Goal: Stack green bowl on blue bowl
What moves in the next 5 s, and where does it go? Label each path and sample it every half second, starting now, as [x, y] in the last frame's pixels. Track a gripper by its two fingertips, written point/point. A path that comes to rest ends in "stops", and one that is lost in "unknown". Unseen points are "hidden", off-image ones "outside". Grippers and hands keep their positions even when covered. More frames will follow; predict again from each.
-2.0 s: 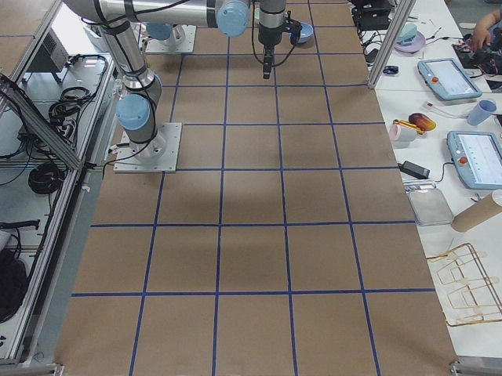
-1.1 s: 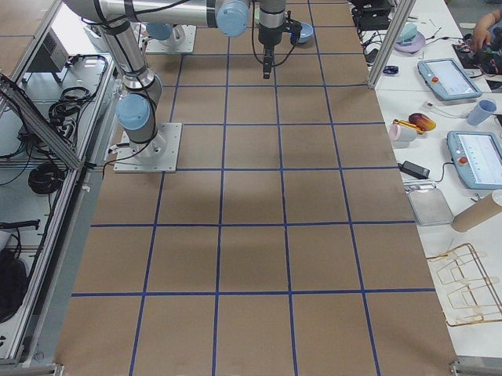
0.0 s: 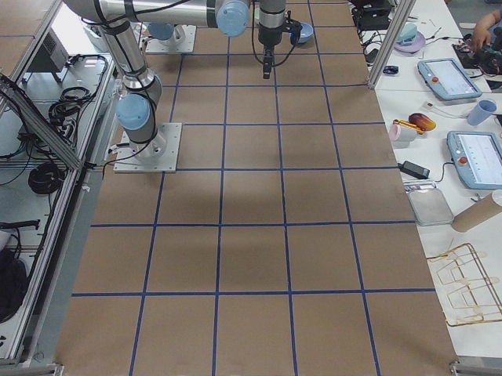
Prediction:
robot's left gripper: outside outside outside outside outside [259, 3]/[260, 8] [257, 10]/[258, 16] [256, 14]/[257, 19] [256, 16]/[257, 20] stops

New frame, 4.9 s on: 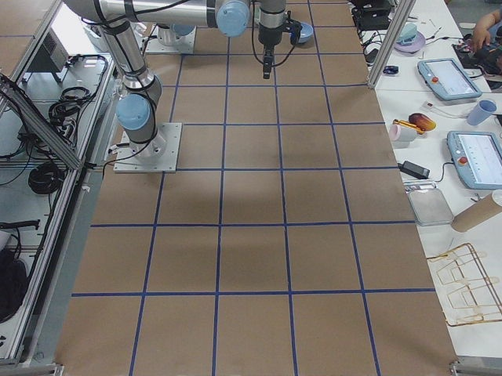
robot's left gripper: [256, 19]/[256, 20] [256, 19]/[256, 20] [255, 18]/[256, 19] [255, 17]/[256, 18] [257, 15]/[257, 16] [258, 10]/[258, 11] [263, 2]/[263, 2] [270, 0]/[270, 0] [278, 3]/[279, 3] [286, 8]/[287, 8] [292, 11]/[292, 11]

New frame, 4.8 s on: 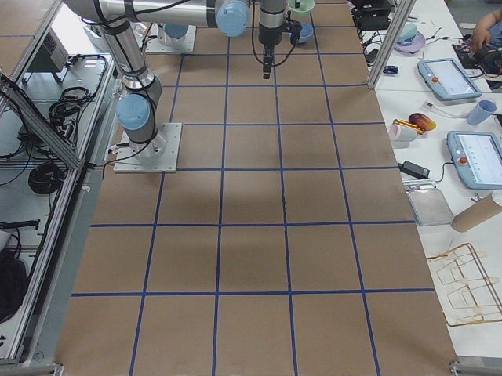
green bowl: [300, 5] [305, 11] [307, 15] [307, 17] [305, 19] [304, 21] [303, 24] [302, 27] stops
robot's left gripper: [290, 9]/[290, 10] [295, 13]/[295, 13] [296, 18]/[297, 18] [296, 20]/[297, 20] [294, 22]/[295, 22] [294, 23]/[294, 23] [292, 23]/[294, 23] [292, 16]/[296, 16] [291, 4]/[295, 7] outside/[291, 1] outside

